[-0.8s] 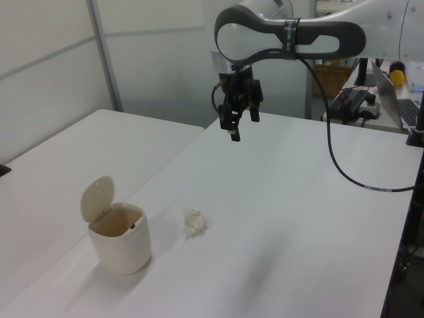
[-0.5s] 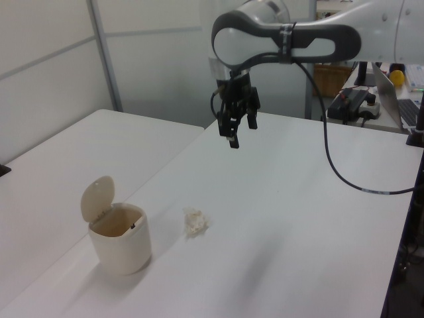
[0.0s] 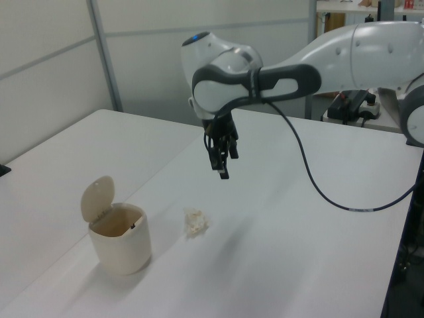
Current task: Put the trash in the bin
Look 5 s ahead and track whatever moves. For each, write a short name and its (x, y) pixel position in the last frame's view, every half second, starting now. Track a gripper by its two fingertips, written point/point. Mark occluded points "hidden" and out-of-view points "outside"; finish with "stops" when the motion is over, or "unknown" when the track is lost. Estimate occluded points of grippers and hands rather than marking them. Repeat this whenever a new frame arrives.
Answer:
crumpled white tissue: (195, 223) (195, 223) (193, 223) (189, 216) (173, 189) (132, 189) (109, 205) hidden hidden hidden hidden
gripper: (234, 159)/(225, 178) (211, 192)/(204, 210) (198, 209)/(193, 217) (193, 212)/(193, 213) (183, 179)/(183, 179) (137, 176)/(136, 176) (119, 199)/(116, 202) (145, 183)/(133, 196) (208, 131)/(192, 144) (250, 112)/(233, 127) (255, 113)/(238, 129)

